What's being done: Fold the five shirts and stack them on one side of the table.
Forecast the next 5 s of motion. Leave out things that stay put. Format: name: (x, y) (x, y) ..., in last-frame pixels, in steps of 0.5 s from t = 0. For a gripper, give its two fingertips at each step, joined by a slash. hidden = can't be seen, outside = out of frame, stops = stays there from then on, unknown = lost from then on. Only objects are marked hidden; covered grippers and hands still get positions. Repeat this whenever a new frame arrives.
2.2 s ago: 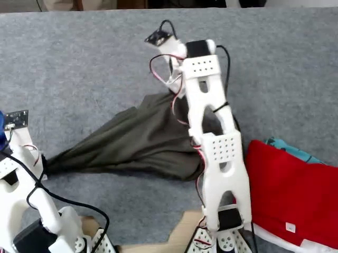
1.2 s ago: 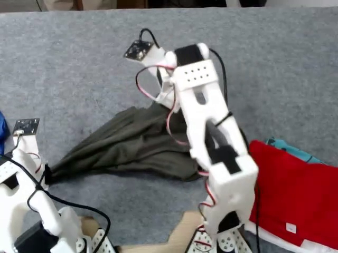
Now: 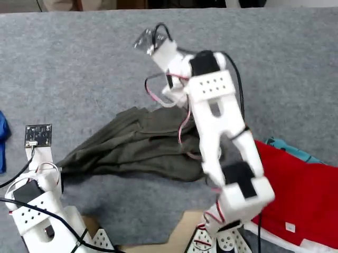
dark olive T-shirt with white print: (154, 144) (154, 144) (154, 144) (154, 144) (154, 144) (155, 143) (155, 142) (155, 142) (155, 143) (159, 132) (165, 114)
left gripper: (57, 172)/(60, 171) (57, 172)/(60, 171) (57, 172)/(61, 171) (58, 172)/(61, 171) (58, 172)/(61, 171) (58, 172)/(61, 171) (57, 172)/(60, 170) (57, 171)/(60, 170) (58, 172)/(61, 171) (45, 153)/(48, 152) (23, 120)/(25, 119)
right gripper: (173, 99)/(187, 89) (170, 107)/(184, 99) (166, 115)/(180, 109) (168, 115)/(180, 109) (167, 111)/(173, 107) (163, 105)/(167, 102) (162, 97)/(166, 94) (162, 100)/(166, 98) (161, 103)/(165, 100) (186, 88)/(192, 86) (228, 63)/(236, 61)

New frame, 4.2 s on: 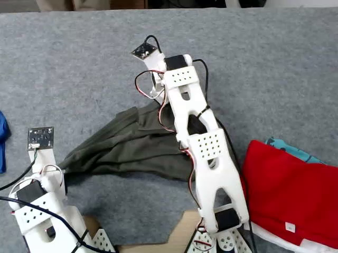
dark olive T-shirt with white print: (155, 143) (161, 125) (168, 107) (174, 100) (181, 109) (191, 114) (205, 144) (176, 148) (129, 117) (119, 87) (114, 68)
left gripper: (59, 173)/(62, 172) (36, 140)/(39, 139) (14, 107)/(16, 105) (0, 87)/(3, 85) outside outside outside (0, 143)/(4, 140) (5, 100)/(10, 98) (2, 57)/(6, 54) (0, 22)/(3, 20)
right gripper: (161, 103)/(165, 101) (203, 78)/(209, 76) (245, 53)/(253, 51) (279, 33)/(290, 31) (301, 21)/(314, 20) (310, 23)/(327, 23) outside (224, 12)/(234, 8) (203, 20)/(210, 16) outside outside

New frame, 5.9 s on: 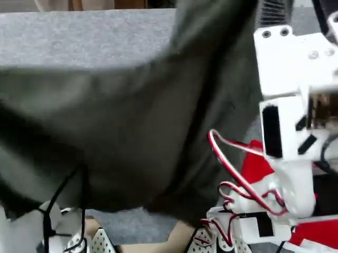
dark olive T-shirt with white print: (148, 122) (157, 110) (170, 112) (158, 106) (178, 121) (175, 127) (132, 108) (118, 97) (124, 106) (130, 115) (131, 123)
left gripper: outside outside outside outside outside outside (3, 87)/(7, 84) (14, 66)/(19, 64) (31, 85)/(35, 84) (47, 105)/(51, 103) (56, 124)/(60, 122)
right gripper: outside outside outside outside outside outside outside (173, 15)/(179, 12) (184, 25)/(189, 21) (195, 34)/(200, 30) (199, 64)/(204, 60)

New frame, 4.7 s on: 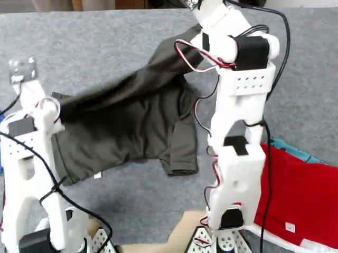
dark olive T-shirt with white print: (132, 119) (129, 126) (132, 129) stops
left gripper: (54, 113)/(58, 111) (59, 131)/(63, 129) (62, 149)/(65, 148) (57, 144)/(61, 142) (61, 151)/(65, 149) (58, 150)/(64, 148) (53, 145)/(61, 143) (48, 141)/(59, 139) (48, 142)/(61, 138) (48, 142)/(63, 136) (64, 124)/(78, 118)
right gripper: (200, 38)/(204, 34) (199, 84)/(203, 81) (199, 129)/(203, 125) (197, 140)/(202, 136) (195, 146)/(202, 140) (185, 155)/(193, 147) (172, 164)/(181, 155) (163, 171)/(174, 161) (171, 168)/(181, 158) (178, 164)/(188, 155) (195, 161)/(202, 154)

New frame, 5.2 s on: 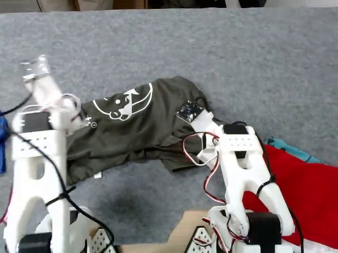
dark olive T-shirt with white print: (135, 130) (135, 130) (135, 130) (135, 130) (135, 130) (139, 129) (143, 128) stops
left gripper: (71, 117)/(84, 111) (83, 132)/(95, 128) (83, 138)/(91, 135) (83, 139)/(90, 137) (83, 139)/(90, 137) (83, 139)/(90, 137) (83, 139)/(90, 137) (87, 139)/(94, 137) (92, 139)/(99, 137) (94, 137)/(106, 135) (89, 150)/(102, 150)
right gripper: (201, 160)/(208, 154) (197, 160)/(204, 154) (178, 163)/(184, 157) (170, 168)/(176, 164) (177, 164)/(182, 160) (204, 154)/(208, 151) (228, 142)/(232, 139) (222, 129)/(227, 126) (210, 116)/(214, 113) (172, 125)/(176, 121) (172, 143)/(177, 140)

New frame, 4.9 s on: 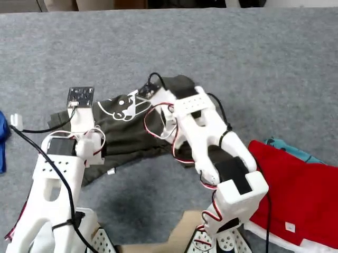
left gripper: (91, 150)/(105, 150) (78, 151)/(90, 151) (76, 154)/(88, 153) (74, 157)/(86, 156) (74, 158)/(86, 157) (73, 159)/(86, 158) (84, 174)/(94, 175) (87, 180)/(97, 182) (79, 159)/(92, 161) (75, 155)/(96, 159) (73, 155)/(100, 160)
right gripper: (170, 144)/(175, 141) (182, 139)/(187, 135) (196, 144)/(201, 140) (204, 143)/(208, 140) (214, 132)/(219, 129) (212, 125)/(217, 122) (185, 98)/(189, 94) (185, 89)/(190, 85) (177, 78)/(183, 74) (187, 79)/(192, 75) (196, 82)/(202, 77)

